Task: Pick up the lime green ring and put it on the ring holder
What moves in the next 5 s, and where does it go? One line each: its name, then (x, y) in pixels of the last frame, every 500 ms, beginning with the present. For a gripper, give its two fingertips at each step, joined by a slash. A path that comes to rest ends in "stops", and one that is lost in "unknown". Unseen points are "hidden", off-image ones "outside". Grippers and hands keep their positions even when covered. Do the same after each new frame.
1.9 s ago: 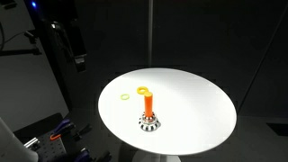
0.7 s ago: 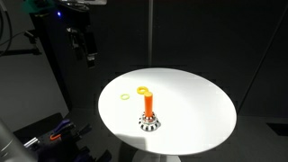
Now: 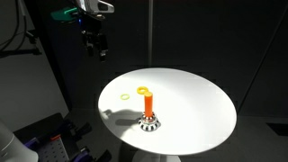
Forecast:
gripper: (101, 62)/(91, 58) (109, 63)/(100, 60) (110, 64)/(101, 60) (113, 70)/(104, 66) (120, 80)/(112, 75) (125, 84)/(117, 80) (127, 89)/(119, 85) (129, 94)/(122, 90) (130, 96)/(123, 92) (130, 97)/(123, 93) (130, 97)/(124, 94)

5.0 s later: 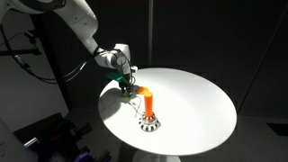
lime green ring: (125, 96) (126, 92) (131, 84) (135, 82) (138, 80) (140, 81) (143, 88) (146, 95) stops
gripper: (130, 97)/(124, 94) (132, 92)/(126, 90) (137, 86)/(131, 83) (141, 84)/(136, 81) (144, 82)/(139, 78) (148, 83)/(142, 79) (151, 91)/(146, 86) (153, 99)/(148, 92) (155, 98)/(150, 92) stops

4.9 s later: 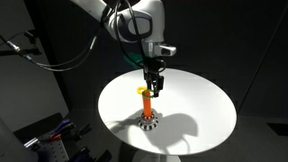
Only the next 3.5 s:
lime green ring: (148, 94) (144, 94) (140, 95) (142, 101) (145, 112) stops
gripper: (156, 97)/(150, 91) (151, 97)/(145, 90) (146, 99)/(140, 92) (148, 99)/(142, 92) (149, 98)/(141, 89) (141, 95)/(133, 87) (134, 84)/(126, 77) (121, 75)/(112, 71)

